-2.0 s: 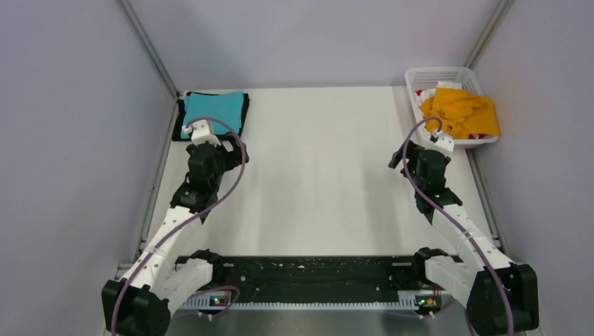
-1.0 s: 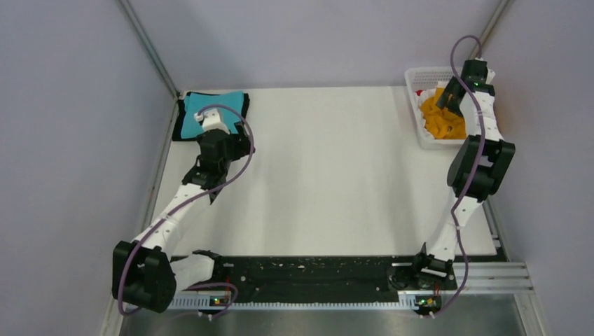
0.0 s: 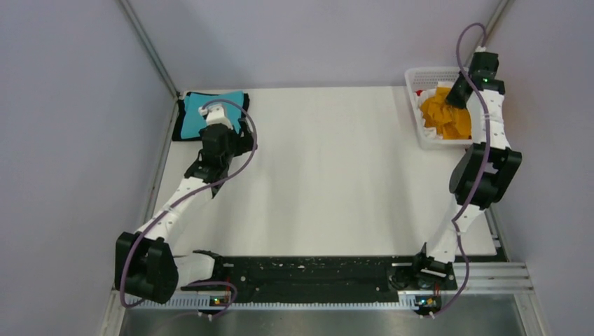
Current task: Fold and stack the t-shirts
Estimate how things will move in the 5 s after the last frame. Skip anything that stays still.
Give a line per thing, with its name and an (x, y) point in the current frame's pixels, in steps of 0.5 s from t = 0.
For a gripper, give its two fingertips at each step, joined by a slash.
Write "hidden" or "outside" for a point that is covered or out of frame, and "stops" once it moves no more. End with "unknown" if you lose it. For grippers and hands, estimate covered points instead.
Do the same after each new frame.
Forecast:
orange t-shirt: (450, 113) (457, 74) (326, 72) (311, 132) (322, 165) (322, 165) (322, 165) (322, 165) (320, 166) (305, 141) (312, 113)
robot's left gripper: (228, 141)/(253, 134) (224, 143)/(250, 136) (219, 145)/(244, 137) (208, 156)/(232, 142) (231, 140)/(252, 128) (252, 117)/(273, 111) (266, 118)/(285, 114) (277, 123)/(277, 123) (263, 121)/(263, 121) (236, 96)/(236, 96) (177, 75)/(177, 75)
robot's right gripper: (449, 103)/(450, 103) (463, 0)/(464, 0) outside (344, 111)/(351, 106) (372, 149)/(398, 141) (336, 160)/(358, 153) (322, 167)/(342, 161) (327, 164)/(334, 162) (342, 155)/(342, 155) (391, 103)/(392, 103) (451, 35)/(451, 35)

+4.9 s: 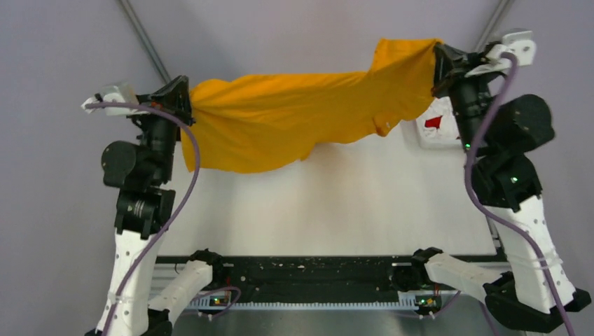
orange t-shirt: (306, 107) (344, 153) (331, 180) (317, 203) (317, 203) (318, 203) (321, 193) (330, 168) (330, 164) stops
robot's left gripper: (183, 75)/(183, 75) (127, 99)/(127, 99) (208, 74)/(208, 74) (240, 128)/(262, 121) (238, 135)/(260, 127) (245, 157)/(267, 148) (249, 151)/(270, 142) (257, 130)/(276, 120) (260, 126)/(279, 116) (227, 167)/(249, 153) (222, 218)/(237, 203)
robot's right gripper: (440, 43)/(440, 42) (543, 20)/(544, 20) (433, 30)/(434, 29) (362, 113)/(373, 111) (356, 116)/(382, 116) (361, 175)/(386, 180) (363, 157)/(387, 164) (370, 131)/(393, 137) (371, 129)/(394, 134) (387, 129)/(413, 139) (385, 134)/(410, 144)

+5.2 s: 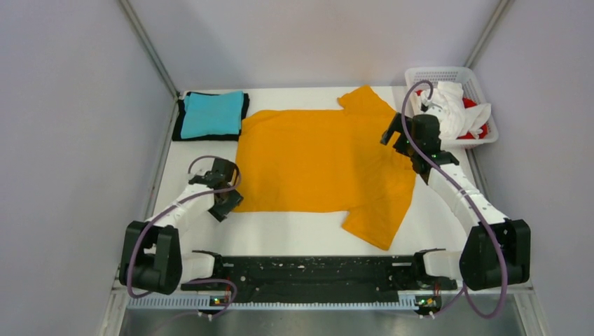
orange t-shirt: (329, 163) (329, 163) (329, 164) (329, 165) (329, 165) (329, 168) (328, 176) (327, 170) (327, 162) stops
robot's left gripper: (226, 217)/(237, 205) (227, 212)/(234, 205) (233, 206)/(233, 206) (230, 211)/(230, 211) (230, 210)/(230, 210) (230, 211)/(230, 211) (227, 223)/(227, 223) (232, 213)/(232, 213) (229, 193)/(229, 193) (229, 182)/(229, 182) (218, 180)/(234, 161)
robot's right gripper: (384, 134)/(409, 145) (383, 136)/(408, 146) (385, 146)/(410, 156) (366, 216)/(390, 215) (377, 243)/(390, 244) (378, 247)/(380, 248) (383, 261)/(383, 261) (370, 219)/(371, 220) (374, 171)/(374, 171) (377, 151)/(377, 151) (370, 141)/(385, 148)

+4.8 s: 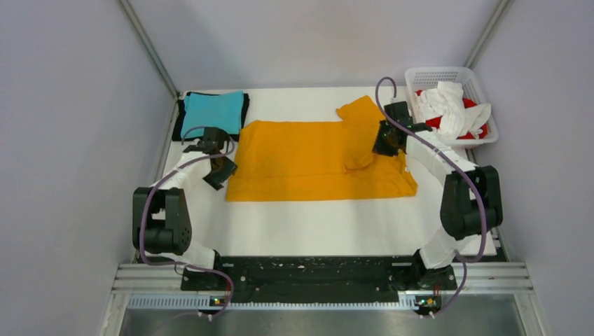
orange t-shirt: (327, 158) (327, 158) (327, 158) (327, 158) (328, 166) (332, 188) (332, 194) (332, 194) (332, 194) (332, 194) (327, 194)
robot's left gripper: (222, 186)/(232, 175) (219, 179)/(236, 161) (229, 179)/(247, 161) (242, 177)/(261, 161) (251, 183)/(269, 168) (251, 216)/(269, 199) (238, 175)/(259, 159) (230, 159)/(247, 150) (240, 159)/(252, 156) (247, 158)/(247, 158) (242, 159)/(242, 159)
robot's right gripper: (374, 150)/(379, 152) (362, 150)/(384, 159) (333, 153)/(354, 158) (338, 151)/(360, 156) (349, 175)/(372, 179) (357, 203)/(381, 207) (352, 161)/(376, 165) (356, 156)/(380, 161) (358, 153)/(383, 159) (358, 149)/(382, 154) (355, 124)/(376, 128)

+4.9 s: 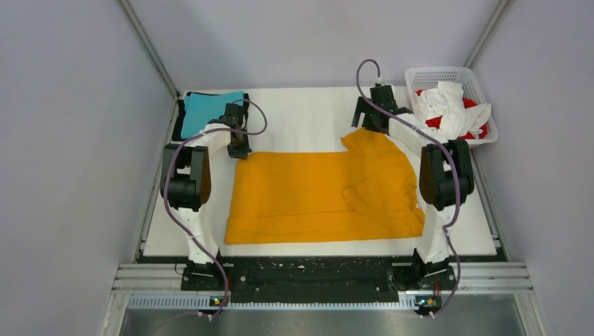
orange t-shirt: (329, 194) (324, 193) (323, 193) (325, 194) (324, 197) (323, 203) (324, 207) (324, 211) (324, 211) (324, 211) (321, 198)
robot's left gripper: (244, 158)/(244, 158) (240, 158)/(240, 158) (240, 158)/(240, 158) (241, 159)/(241, 159) (243, 168)/(243, 168) (235, 178)/(235, 178) (236, 184)/(236, 184) (235, 194)/(238, 193) (222, 196)/(244, 181) (254, 202)/(276, 192) (247, 204)/(270, 193)
robot's right gripper: (356, 124)/(378, 128) (353, 120)/(371, 122) (360, 126)/(369, 127) (362, 129)/(362, 129) (368, 144)/(369, 144) (375, 165)/(375, 165) (383, 181)/(383, 181) (385, 192)/(386, 192) (374, 215)/(398, 219) (364, 198)/(389, 206) (364, 176)/(386, 187)

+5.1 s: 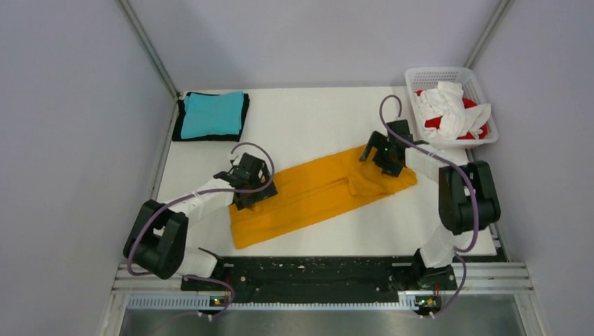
orange t-shirt: (320, 193) (324, 167) (318, 158) (318, 158) (318, 158) (318, 158) (318, 160) (317, 173) (318, 171) (319, 158) (320, 151)
robot's left gripper: (252, 204)/(275, 194) (289, 203)/(313, 196) (312, 219)/(337, 216) (290, 208)/(317, 206) (269, 214)/(287, 212) (276, 219)/(279, 218) (279, 222)/(279, 222) (277, 238)/(277, 238) (283, 234)/(283, 234) (294, 179)/(294, 179) (295, 154)/(295, 154)
robot's right gripper: (361, 159)/(382, 171) (340, 109)/(357, 119) (319, 94)/(334, 102) (316, 87)/(334, 93) (326, 153)/(350, 154) (322, 210)/(346, 208) (325, 232)/(339, 230) (334, 246)/(334, 246) (331, 243)/(332, 243) (335, 192)/(335, 192) (341, 168)/(341, 168)

